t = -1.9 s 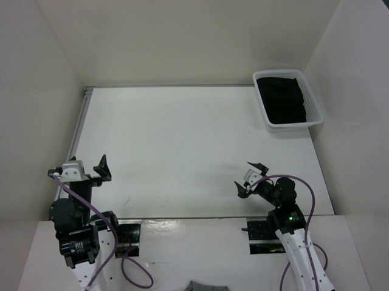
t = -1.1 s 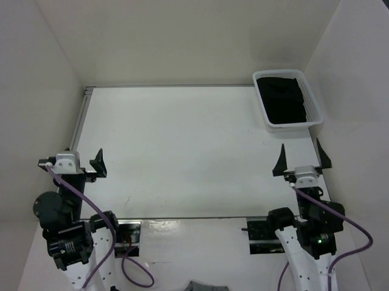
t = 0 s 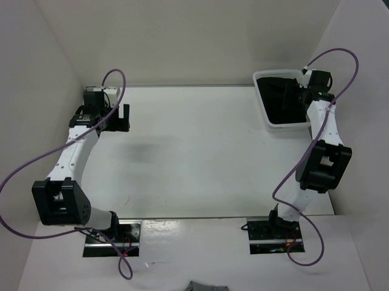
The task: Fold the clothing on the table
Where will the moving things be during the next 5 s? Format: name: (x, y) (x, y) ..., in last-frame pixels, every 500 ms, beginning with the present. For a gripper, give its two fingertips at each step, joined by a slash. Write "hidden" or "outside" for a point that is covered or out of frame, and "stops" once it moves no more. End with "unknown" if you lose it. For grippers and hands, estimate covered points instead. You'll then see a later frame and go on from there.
black skirt: (282, 100) (281, 100) (280, 100) (280, 100) (280, 100) (280, 99) (281, 97) (253, 110) (185, 144) stops
robot's left gripper: (108, 124)/(128, 126) (107, 127)/(127, 129) (107, 128)/(128, 129) (109, 127)/(129, 129) (109, 128)/(129, 130) (109, 128)/(129, 130) (110, 129)/(130, 131) (110, 128)/(130, 130) (111, 126)/(131, 129) (117, 131)/(136, 133) (143, 131)/(159, 134)
robot's right gripper: (284, 106)/(304, 107) (262, 112)/(276, 112) (268, 109)/(287, 107) (270, 107)/(288, 105) (269, 114)/(284, 112) (272, 114)/(277, 113) (281, 93)/(281, 93) (240, 79)/(243, 77) (232, 100)/(251, 90) (213, 134)/(226, 125) (213, 139)/(224, 130)

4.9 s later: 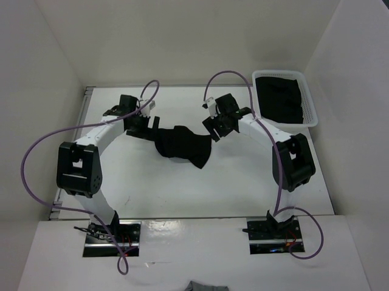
robot's left gripper: (142, 136)/(158, 140) (149, 133)/(162, 134) (152, 131)/(160, 131) (152, 130)/(159, 130) (156, 131)/(162, 131) (161, 133)/(161, 133) (160, 133)/(160, 133) (159, 135)/(159, 135) stops
robot's right gripper: (213, 138)/(224, 130) (211, 140)/(222, 132) (210, 140)/(220, 132) (209, 139)/(220, 131) (209, 138)/(220, 130) (209, 138)/(220, 130) (209, 149)/(219, 142) (206, 142)/(216, 137) (206, 139)/(215, 136) (206, 138)/(214, 135) (206, 137)/(210, 135)

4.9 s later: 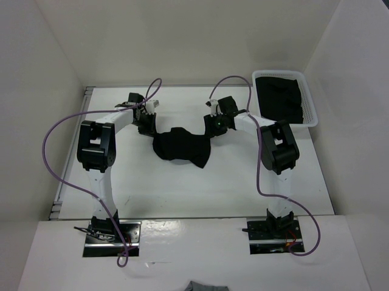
black skirt: (184, 145) (184, 145) (182, 133) (183, 135) (183, 143) (179, 151) (181, 141) (183, 147) (184, 154) (185, 159) (187, 150)
robot's left gripper: (157, 137)/(157, 137) (157, 137)/(157, 137) (159, 119)/(159, 119) (149, 111)/(149, 111) (129, 117)/(129, 117) (134, 123)/(134, 123) (141, 123)/(141, 123) (144, 117)/(144, 117) (141, 125)/(141, 125) (153, 129)/(153, 129) (159, 114)/(159, 114)
robot's right gripper: (205, 137)/(211, 135) (208, 136)/(208, 136) (205, 117)/(205, 117) (218, 101)/(218, 101) (239, 109)/(239, 109) (231, 121)/(231, 121) (225, 120)/(225, 120) (222, 113)/(222, 113) (231, 112)/(231, 112) (217, 125)/(217, 125) (215, 112)/(215, 112)

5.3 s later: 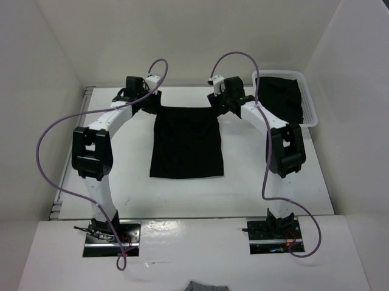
robot's left gripper: (157, 107)/(162, 109) (139, 106)/(155, 109) (128, 129)/(145, 137) (134, 158)/(149, 161) (139, 168)/(148, 169) (142, 169)/(152, 171) (151, 175)/(155, 176) (153, 176)/(153, 176) (151, 174)/(151, 174) stops
robot's right gripper: (213, 111)/(219, 107) (218, 110)/(232, 104) (221, 136)/(231, 126) (225, 149)/(234, 140) (219, 162)/(227, 153) (217, 162)/(225, 154) (217, 163)/(225, 155) (218, 166)/(226, 158) (218, 171)/(226, 163) (216, 173)/(222, 167) (218, 171)/(218, 171)

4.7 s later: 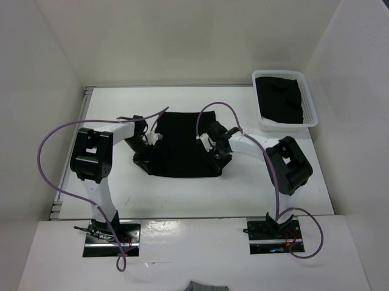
black skirt: (187, 145) (188, 145) (188, 143) (188, 136) (189, 128) (190, 121) (189, 117) stops
robot's left gripper: (151, 173)/(151, 173) (151, 172)/(151, 172) (152, 164)/(152, 164) (156, 146)/(156, 146) (155, 125)/(155, 125) (158, 115)/(158, 115) (158, 103)/(162, 103) (136, 96)/(148, 95) (118, 83)/(135, 88) (134, 125)/(151, 128) (147, 117)/(161, 116)
robot's right gripper: (216, 172)/(221, 168) (219, 170)/(219, 170) (219, 166)/(219, 166) (218, 147)/(218, 147) (222, 131)/(222, 131) (216, 118)/(216, 118) (224, 102)/(233, 100) (217, 104)/(228, 101) (192, 119)/(206, 107) (212, 131)/(227, 124) (213, 117)/(226, 113)

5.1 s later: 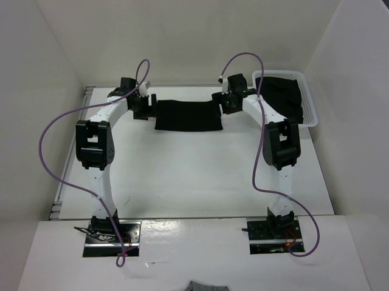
black skirt: (188, 116) (188, 116) (187, 117) (185, 119) (182, 125) (182, 126) (181, 127) (179, 127) (178, 128) (177, 129) (172, 130)
robot's left gripper: (149, 119)/(161, 118) (152, 123)/(162, 121) (155, 127)/(159, 127) (157, 131)/(157, 131) (153, 143)/(153, 143) stops
robot's right gripper: (215, 115)/(228, 112) (211, 120)/(224, 116) (212, 121)/(224, 118) (212, 119)/(225, 116) (212, 126)/(225, 123) (208, 128)/(220, 126) (204, 131)/(210, 129) (211, 131)/(213, 131) (214, 129)/(214, 129) (199, 127)/(199, 127) (182, 120)/(182, 120)

